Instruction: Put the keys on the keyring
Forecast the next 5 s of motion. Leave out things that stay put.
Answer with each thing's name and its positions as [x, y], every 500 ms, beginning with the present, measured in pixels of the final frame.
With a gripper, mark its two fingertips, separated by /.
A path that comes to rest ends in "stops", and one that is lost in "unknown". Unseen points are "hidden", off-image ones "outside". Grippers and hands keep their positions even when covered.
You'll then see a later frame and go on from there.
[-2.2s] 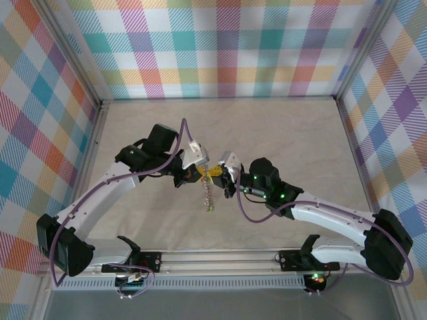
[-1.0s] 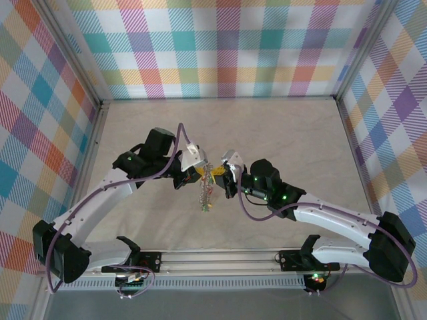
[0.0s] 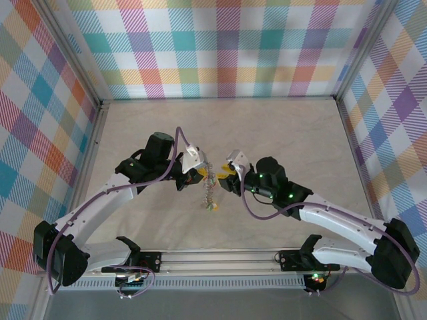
large metal keyring with tagged keys: [209, 186] [210, 188] [211, 190] [211, 191] [211, 192] [213, 193] stops
robot's left gripper: [206, 174]/[206, 174] [207, 176]/[207, 176] [207, 177]/[208, 177] [208, 179]/[208, 179] [209, 178]/[209, 178] [208, 177]/[209, 181] [211, 177]/[211, 182] [213, 179]/[213, 181] [215, 180]/[215, 182] [213, 180]/[213, 180] [215, 178]/[215, 178]
robot's right gripper: [217, 175]/[222, 168] [215, 178]/[217, 167] [215, 183]/[215, 175] [214, 183]/[214, 177] [213, 182]/[213, 180] [215, 182]/[215, 181] [216, 183]/[216, 183] [216, 183]/[216, 183] [216, 183]/[216, 183] [217, 183]/[217, 179] [221, 180]/[221, 178]

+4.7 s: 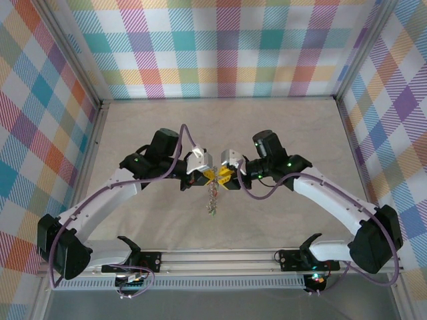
robot's right gripper: [219, 182]/[219, 176] [221, 180]/[221, 180] [220, 183]/[220, 183] [222, 182]/[222, 182] [223, 183]/[223, 183] [222, 186]/[222, 186] [225, 188]/[225, 181] [224, 183]/[224, 175] [221, 181]/[221, 177] [220, 180]/[220, 180] [225, 183]/[225, 182]

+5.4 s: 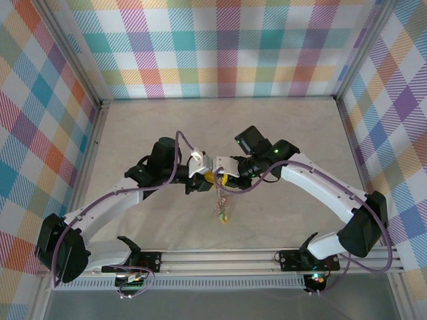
robot's left gripper: [218, 176]/[218, 182] [218, 180]/[219, 183] [219, 180]/[219, 183] [219, 182]/[219, 182] [220, 183]/[220, 183] [221, 180]/[221, 180] [222, 178]/[222, 178] [220, 179]/[220, 183] [223, 181]/[223, 185] [225, 183]/[225, 184] [226, 184]/[226, 184]

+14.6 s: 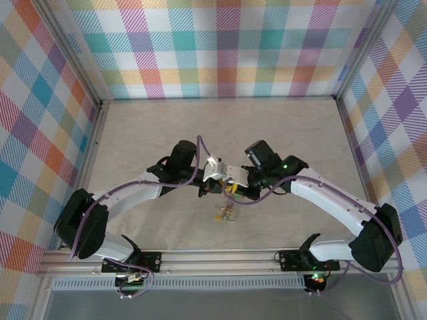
robot's left gripper: [231, 187]/[231, 187] [230, 187]/[230, 187] [230, 183]/[230, 183] [230, 182]/[230, 182] [230, 180]/[230, 180] [230, 180]/[230, 180] [230, 180]/[231, 180] [228, 185]/[229, 188] [227, 186]/[227, 190] [229, 177]/[229, 181] [230, 179]/[230, 182]
robot's right gripper: [234, 190]/[234, 189] [233, 189]/[233, 184] [237, 190]/[238, 183] [234, 191]/[235, 184] [238, 187]/[240, 178] [232, 188]/[233, 182] [231, 185]/[231, 185] [232, 184]/[232, 184] [235, 181]/[235, 181] [239, 189]/[239, 189] [239, 191]/[239, 191]

